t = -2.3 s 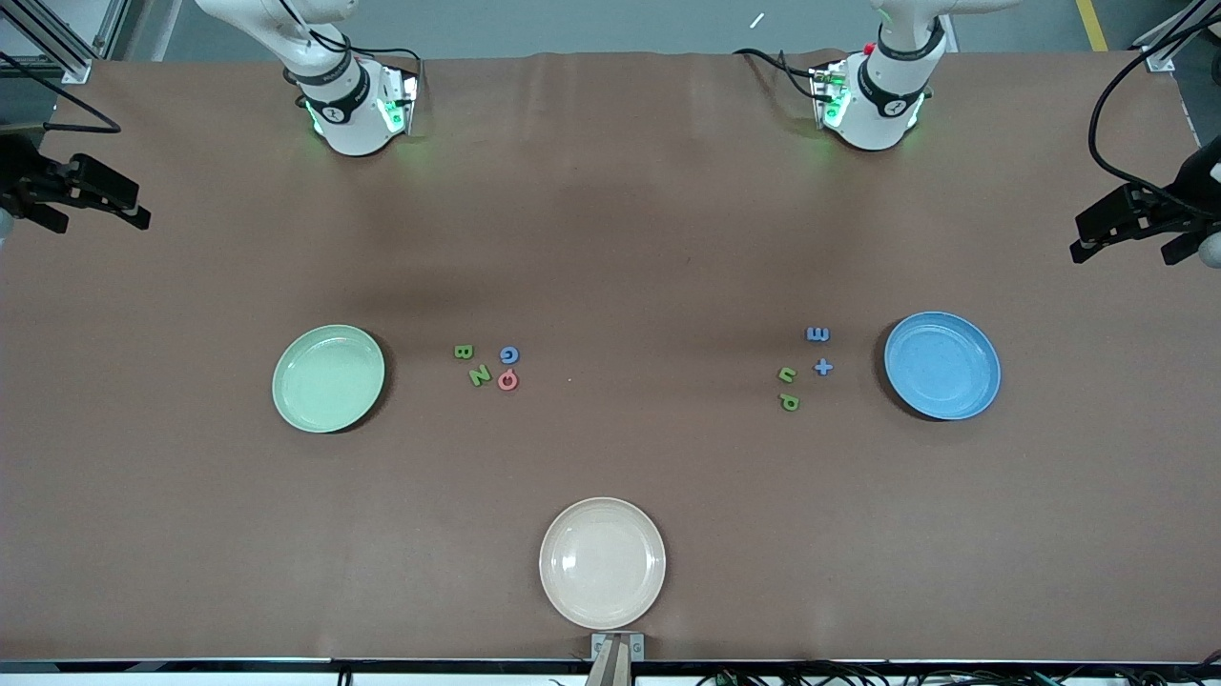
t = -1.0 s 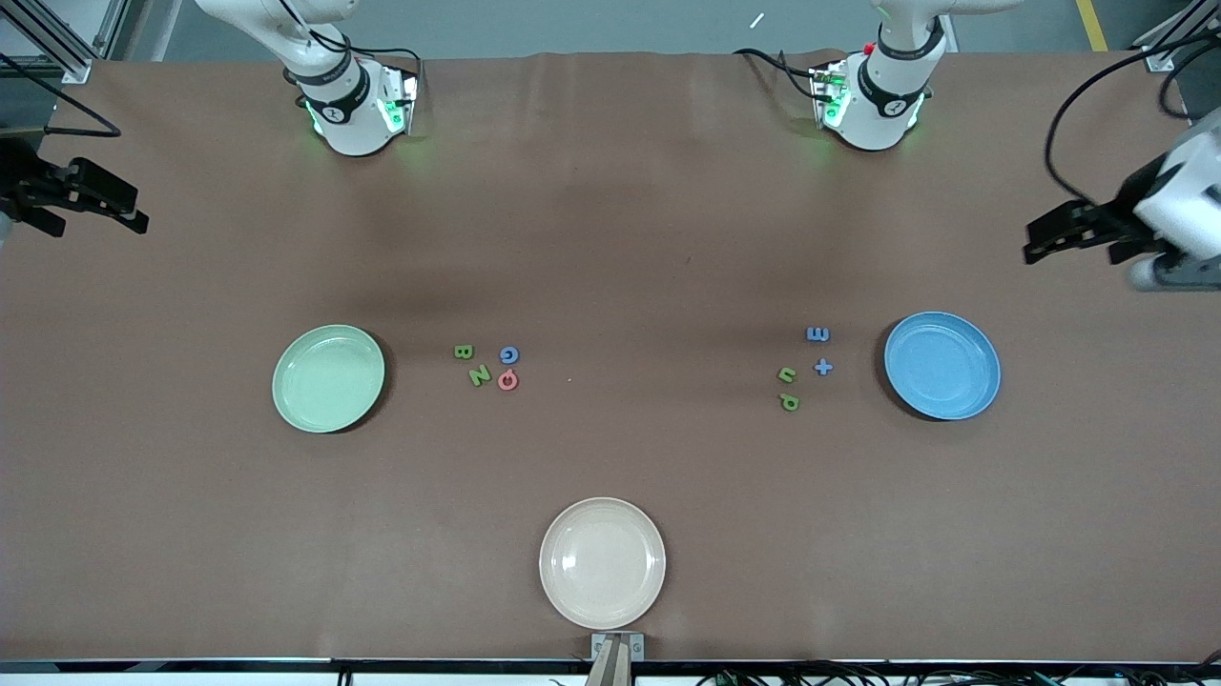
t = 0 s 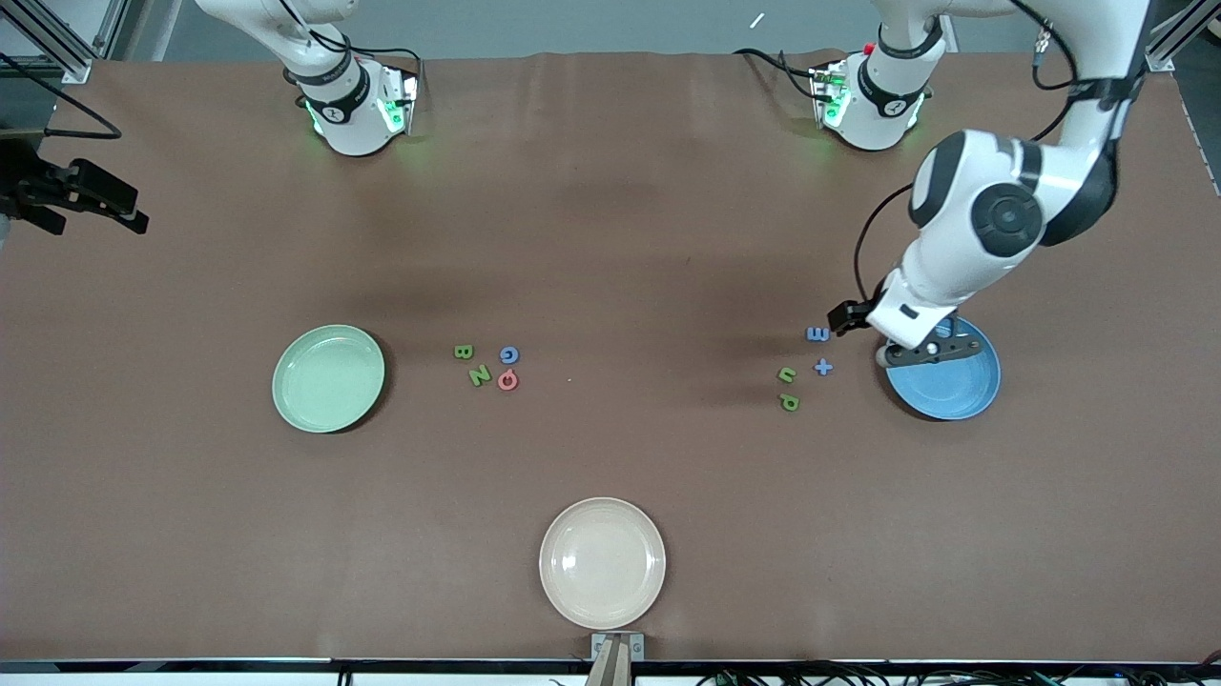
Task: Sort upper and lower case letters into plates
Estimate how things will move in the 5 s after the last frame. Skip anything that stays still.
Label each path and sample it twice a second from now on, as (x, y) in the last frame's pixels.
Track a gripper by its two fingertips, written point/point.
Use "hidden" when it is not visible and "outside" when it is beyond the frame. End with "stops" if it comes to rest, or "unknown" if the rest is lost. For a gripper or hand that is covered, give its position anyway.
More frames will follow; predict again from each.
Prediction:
blue letter m: (816, 333) (816, 333) hidden hidden hidden hidden hidden hidden hidden (954, 343) hidden
robot's left gripper: (840, 331)/(895, 324) (795, 338)/(844, 333) (789, 335)/(836, 333) (788, 339)/(829, 338) (794, 341)/(824, 341) (799, 341)/(820, 341) (848, 323)/(871, 323) (931, 323)/(954, 327) (942, 345)/(964, 351) stops
robot's right gripper: (68, 229)/(144, 227) (68, 228)/(144, 227) (118, 277)/(186, 277) (179, 329)/(240, 327) (242, 344)/(298, 348) (339, 355)/(391, 361) (382, 355)/(431, 359) (411, 356)/(457, 359) (437, 353)/(480, 356) (447, 353)/(479, 355) (451, 355)/(468, 356)

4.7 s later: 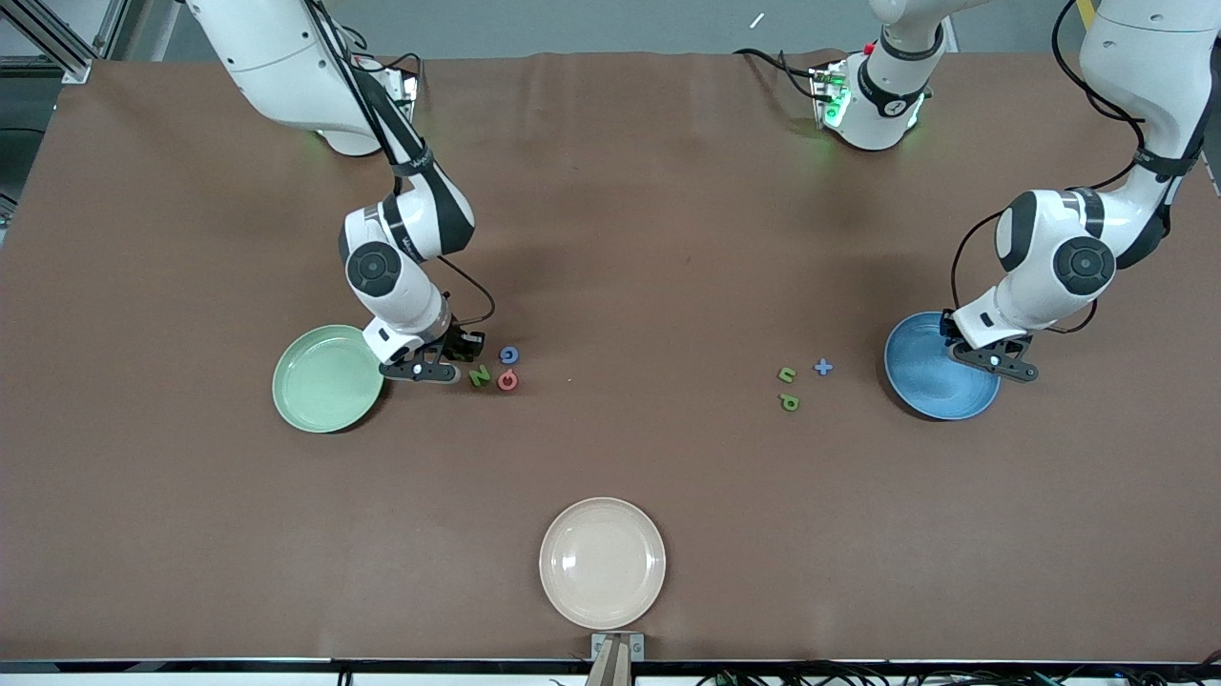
robot's left gripper: (949, 343)/(970, 350) (940, 343)/(974, 355) (884, 352)/(937, 363) (818, 362)/(868, 361) (802, 362)/(840, 361) (806, 366)/(836, 365) (810, 367)/(831, 367) (816, 370)/(834, 370) (866, 367)/(885, 367) (919, 369)/(938, 370) (943, 388)/(962, 390)
robot's right gripper: (452, 355)/(470, 356) (434, 358)/(451, 359) (353, 369)/(371, 370) (320, 361)/(337, 361) (326, 360)/(344, 360) (311, 362)/(357, 362) (353, 368)/(402, 369) (415, 374)/(464, 368) (436, 379)/(483, 371) (452, 380)/(497, 372) (455, 381)/(496, 374)

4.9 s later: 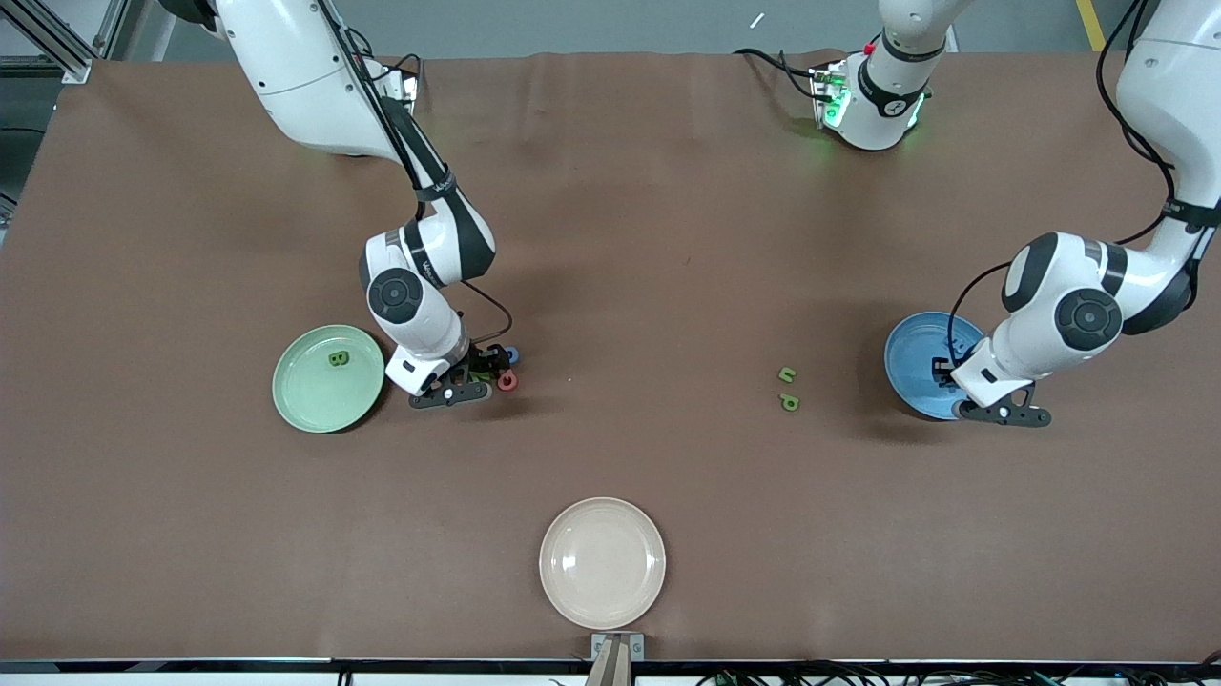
green letter N: (479, 375) (479, 375) (460, 376) (406, 378) (351, 381) (330, 379) (319, 377) (309, 375) hidden (309, 375) (309, 375)
robot's left gripper: (942, 383)/(961, 385) (942, 394)/(960, 397) (940, 395)/(967, 399) (916, 370)/(971, 378) (823, 356)/(878, 356) (774, 366)/(824, 364) (772, 377)/(809, 376) (770, 377)/(798, 376) (774, 376)/(794, 375) (779, 378)/(796, 377) (820, 374)/(838, 373)
robot's right gripper: (454, 381)/(497, 374) (451, 383)/(492, 376) (456, 386)/(480, 382) (450, 386)/(467, 383) (365, 386)/(383, 382) (291, 391)/(308, 386) (300, 384)/(316, 378) (293, 382)/(328, 371) (348, 376)/(397, 371) (442, 372)/(491, 372) (487, 374)/(532, 378)

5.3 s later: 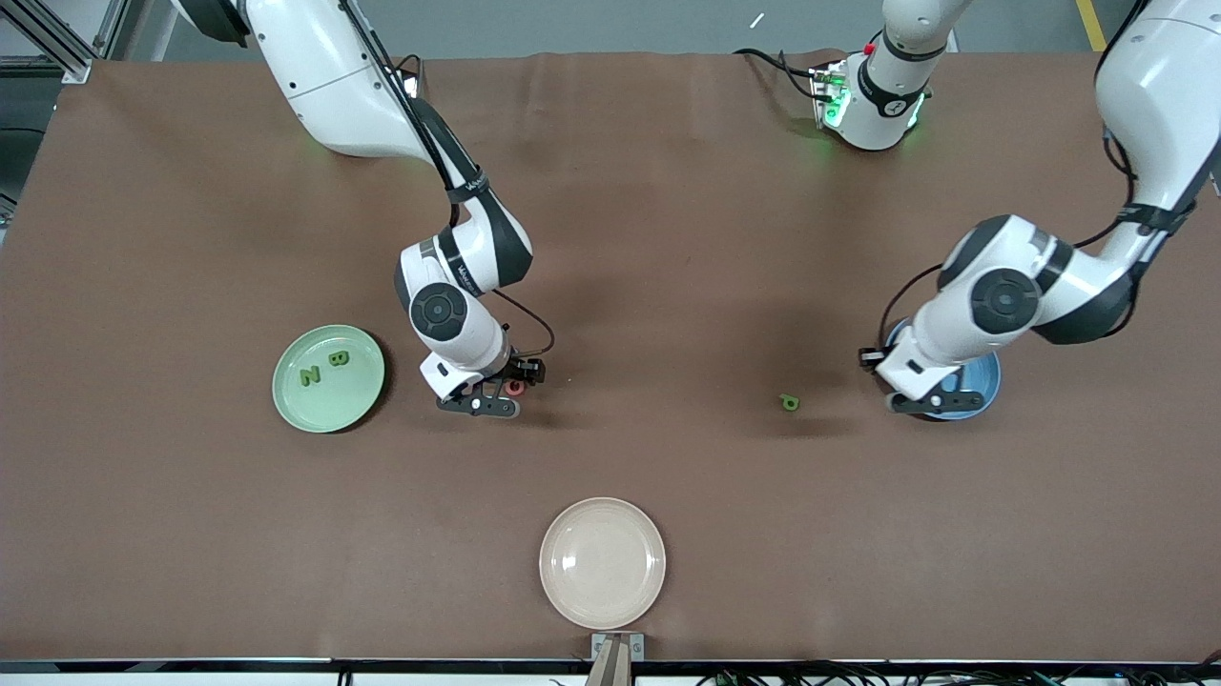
red letter Q: (515, 385) (515, 385) (515, 385) (506, 389) (415, 387) (372, 378) (356, 371) (355, 375) (355, 375) hidden hidden
robot's left gripper: (873, 370)/(892, 369) (925, 358)/(943, 359) (924, 354)/(941, 356) (919, 352)/(936, 354) (905, 354)/(943, 359) (853, 364)/(907, 370) (765, 374)/(818, 382) (760, 386)/(809, 393) (768, 395)/(810, 401) (773, 396)/(800, 400) (776, 398)/(798, 401)
robot's right gripper: (495, 376)/(533, 380) (499, 382)/(534, 384) (505, 385)/(525, 386) (494, 388)/(513, 389) (406, 390)/(426, 389) (348, 376)/(367, 373) (345, 370)/(363, 368) (339, 373)/(358, 371) (337, 375)/(366, 372) (349, 367)/(398, 365) (438, 348)/(487, 352)

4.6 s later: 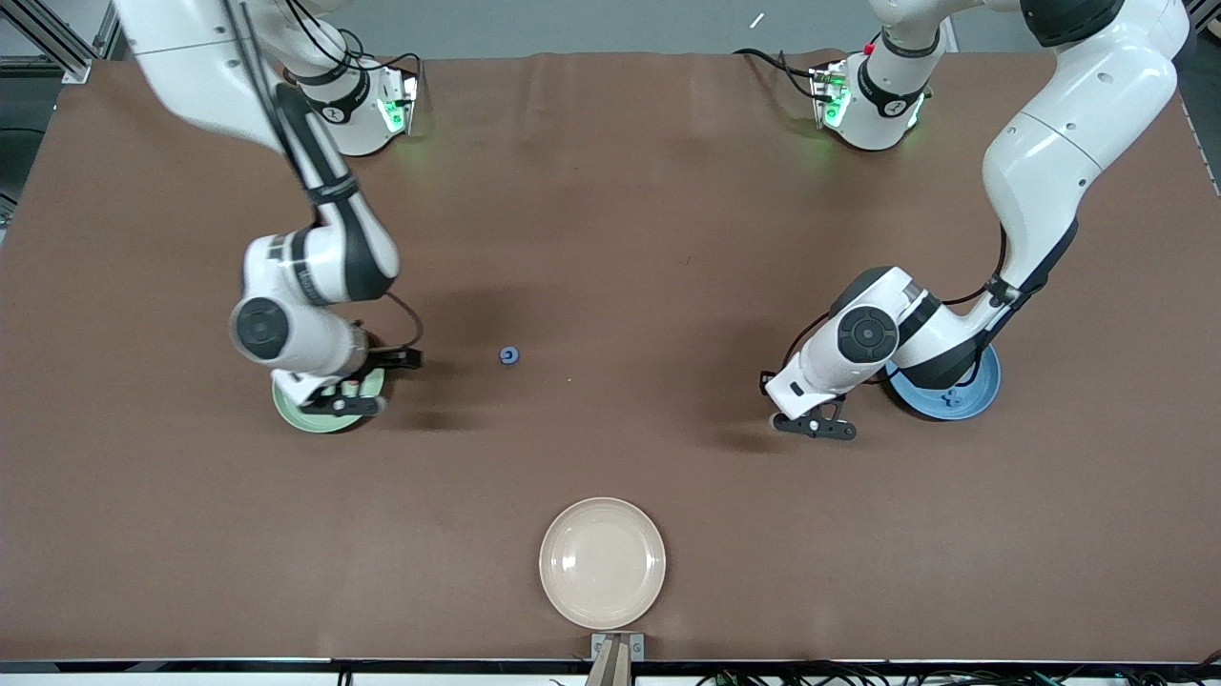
blue letter G: (507, 354) (507, 354) (507, 354) (507, 354) (507, 354) (480, 360) (389, 374) (338, 385) (331, 392) stops
green letter p: hidden hidden hidden hidden (926, 378) (952, 379) (954, 381) (954, 381) (954, 381) (954, 381) hidden
robot's left gripper: (773, 396)/(800, 400) (777, 398)/(798, 401) (778, 399)/(796, 402) (814, 393)/(833, 395) (916, 370)/(935, 374) (944, 376)/(963, 381) (943, 378)/(961, 383) (939, 376)/(965, 383) (932, 368)/(985, 383) (924, 378)/(980, 391) (936, 387)/(994, 397)
robot's right gripper: (369, 362)/(418, 362) (447, 349)/(496, 353) (476, 354)/(522, 358) (493, 352)/(531, 354) (501, 354)/(521, 356) (482, 361)/(500, 363) (376, 377)/(394, 375) (317, 387)/(335, 384) (323, 393)/(340, 391) (320, 393)/(337, 391) (304, 394)/(348, 388)

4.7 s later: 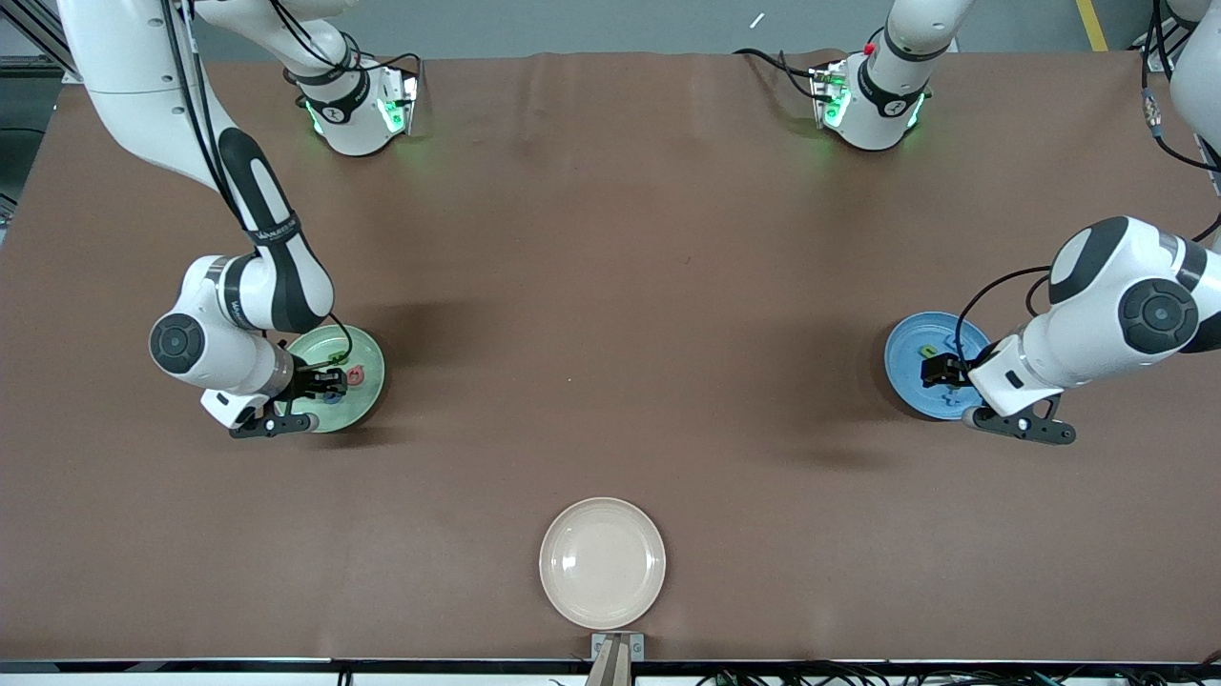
robot's left gripper: (928, 382)/(985, 394) (948, 386)/(1007, 395) (947, 389)/(1004, 393) (962, 380)/(1024, 384) (984, 361)/(1053, 362) (998, 338)/(1069, 339) (1015, 330)/(1086, 330) (1033, 312)/(1107, 312) (1046, 286)/(1122, 285) (1040, 272)/(1115, 272) (1043, 256)/(1119, 256)
robot's right gripper: (315, 394)/(341, 390) (302, 394)/(350, 390) (264, 383)/(317, 380) (194, 375)/(253, 375) (93, 357)/(161, 358) (56, 342)/(127, 341) (15, 338)/(90, 337) (17, 339)/(92, 338) (28, 341)/(103, 339) (55, 343)/(128, 342) (58, 329)/(131, 328)

